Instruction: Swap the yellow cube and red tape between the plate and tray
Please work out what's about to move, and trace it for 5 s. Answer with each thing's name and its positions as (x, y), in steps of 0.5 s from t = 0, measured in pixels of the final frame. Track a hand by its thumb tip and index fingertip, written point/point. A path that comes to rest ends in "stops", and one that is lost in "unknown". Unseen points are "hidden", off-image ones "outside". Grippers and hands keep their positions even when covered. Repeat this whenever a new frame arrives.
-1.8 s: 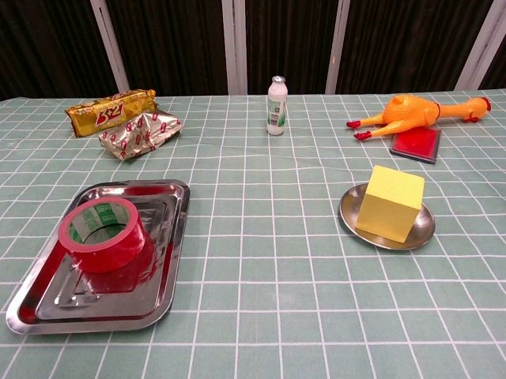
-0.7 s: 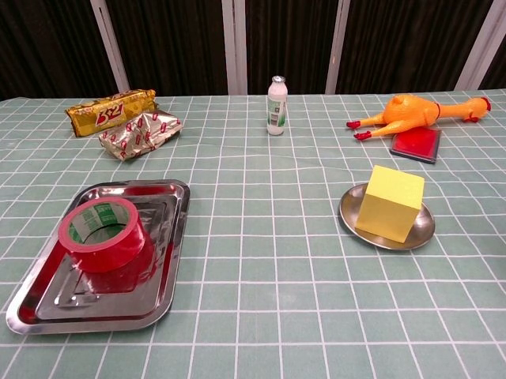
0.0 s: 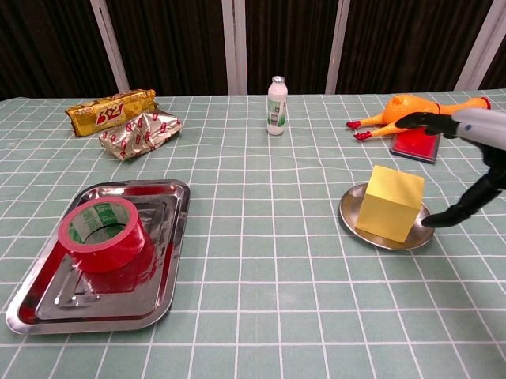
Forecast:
yellow cube: (390, 204) (390, 204) (389, 205) (380, 180) (291, 156) (259, 186) stops
red tape roll: (101, 235) (101, 235) (101, 235) (101, 235) (101, 235) (101, 235) (101, 235) (101, 235) (101, 235) (102, 235) (118, 221)
left robot hand: outside outside outside outside outside outside outside (0, 201)/(47, 111) (53, 244)/(109, 164) (88, 268)/(146, 200) (104, 253)/(159, 191)
right robot hand: (424, 222)/(397, 124) (371, 227)/(353, 141) (377, 225)/(361, 159) (364, 191)/(361, 149) (273, 167)/(269, 126) (267, 197)/(255, 121) (434, 191)/(406, 98) outside outside outside outside

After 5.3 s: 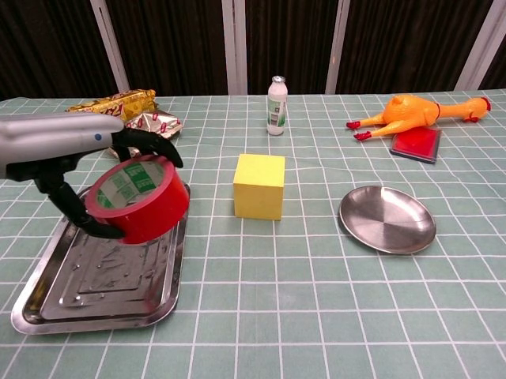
yellow cube: (259, 186) (259, 186) (259, 186) (259, 186) (259, 186) (259, 188) (260, 184) (198, 165) (123, 171) (108, 203) (105, 211)
red tape roll: (138, 199) (215, 233) (246, 260) (245, 278) stops
left robot hand: (122, 235)/(181, 165) (198, 267)/(257, 202) (235, 270)/(297, 201) (253, 236)/(312, 162) (263, 208)/(309, 143) (263, 213)/(301, 158) (265, 210)/(293, 168) (205, 188)/(229, 149) (130, 193)/(159, 154) (101, 237)/(145, 189) (71, 200)/(114, 127)

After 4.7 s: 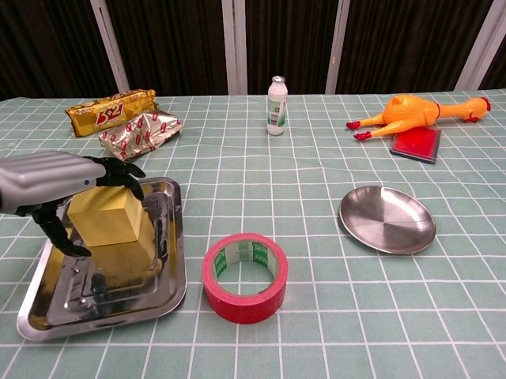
red tape roll: (245, 278) (245, 278) (245, 278) (245, 278) (245, 278) (245, 278) (247, 278) (266, 241) (367, 182) (389, 207) (391, 215)
left robot hand: (89, 254)/(142, 198) (58, 164)/(95, 79) outside outside outside outside outside outside outside outside outside
right robot hand: outside outside outside (296, 329)/(218, 196) (234, 313)/(182, 201) (242, 313)/(198, 214) (236, 312)/(202, 230) (258, 271)/(225, 201) (360, 203)/(329, 147) (386, 226)/(348, 157) (407, 214)/(368, 135)

